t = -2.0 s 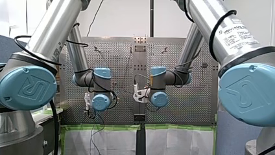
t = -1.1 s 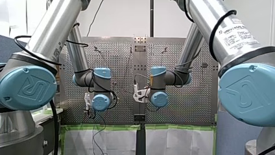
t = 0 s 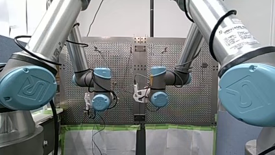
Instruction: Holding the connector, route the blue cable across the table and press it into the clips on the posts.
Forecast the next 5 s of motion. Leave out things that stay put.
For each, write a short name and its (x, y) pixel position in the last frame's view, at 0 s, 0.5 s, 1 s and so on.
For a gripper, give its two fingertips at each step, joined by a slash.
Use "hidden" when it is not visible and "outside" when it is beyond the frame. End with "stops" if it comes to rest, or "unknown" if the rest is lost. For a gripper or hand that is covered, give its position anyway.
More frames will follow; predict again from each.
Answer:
blue cable with connector: (103, 121) (102, 121) (102, 121) (102, 121) (102, 121) (101, 122) (101, 123) (100, 124) (98, 125) (99, 125) (99, 123)
right gripper: (150, 96)/(152, 96) (150, 96)/(152, 96) (150, 96)/(152, 96) (150, 96)/(152, 96) (150, 97)/(151, 97) (149, 98)/(150, 98) (148, 99)/(149, 99) (147, 102)/(149, 102) (147, 108)/(149, 108) (147, 108)/(149, 108) (146, 104)/(148, 104)

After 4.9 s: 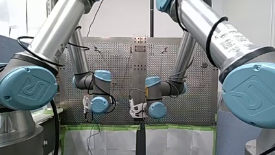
blue cable with connector: (98, 125) (100, 116) (98, 108) (95, 101) (92, 97) (87, 94) (85, 92) (87, 91) (86, 90) stops
left gripper: (104, 99)/(106, 101) (107, 91)/(109, 93) (109, 81)/(110, 82) (107, 72)/(109, 73) (103, 64)/(105, 65) (98, 57)/(99, 59) (94, 54)/(95, 55) (93, 52)/(95, 53) stops
right gripper: (147, 107)/(148, 107) (143, 93)/(145, 93) (140, 76)/(141, 76) (136, 66)/(138, 66) (132, 64)/(134, 64) (128, 60)/(130, 60) (122, 57)/(124, 57) (120, 55)/(121, 55) stops

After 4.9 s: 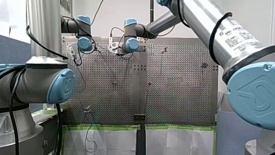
blue cable with connector: (85, 89) (87, 89) (86, 88) (86, 87) (87, 87) (89, 87) stops
left gripper: (93, 49)/(95, 51) (92, 51)/(94, 52) (91, 52)/(93, 53) (90, 53)/(92, 55) (89, 55)/(91, 57) (88, 56)/(91, 59) (88, 56)/(91, 60) (89, 57)/(92, 60) (90, 54)/(94, 57) (95, 44)/(98, 47) (100, 43)/(103, 46)

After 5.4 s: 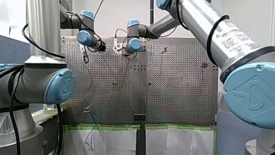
blue cable with connector: (91, 86) (91, 86) (90, 87) (90, 91) (92, 97) (95, 103) (97, 107) stops
left gripper: (102, 48)/(105, 51) (103, 48)/(105, 51) (102, 49)/(104, 52) (100, 54)/(103, 56) (100, 63)/(103, 65) (101, 76)/(103, 78) (102, 82)/(104, 84) (103, 85)/(106, 86) (104, 87)/(107, 89) stops
right gripper: (122, 56)/(124, 56) (122, 56)/(124, 56) (122, 56)/(124, 56) (122, 57)/(124, 57) (123, 63)/(125, 63) (125, 71)/(126, 71) (126, 79)/(127, 79) (127, 84)/(128, 84) (127, 85)/(129, 85) (129, 88)/(131, 88) (133, 89)/(135, 89)

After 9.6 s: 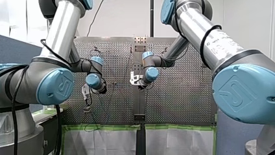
left gripper: (104, 90)/(106, 92) (106, 89)/(108, 91) (111, 81)/(113, 84) (117, 78)/(119, 81) (122, 81)/(124, 84) (123, 81)/(125, 84) (125, 84)/(127, 87) (125, 86)/(127, 89) (125, 86)/(127, 89) (124, 84)/(126, 87) (122, 79)/(125, 82)
right gripper: (139, 89)/(140, 89) (137, 89)/(139, 89) (138, 89)/(140, 89) (139, 89)/(140, 89) (139, 89)/(141, 89) (139, 89)/(141, 89) (140, 88)/(141, 88) (140, 88)/(141, 88) (140, 88)/(141, 88) (140, 84)/(142, 84) (141, 75)/(143, 75)

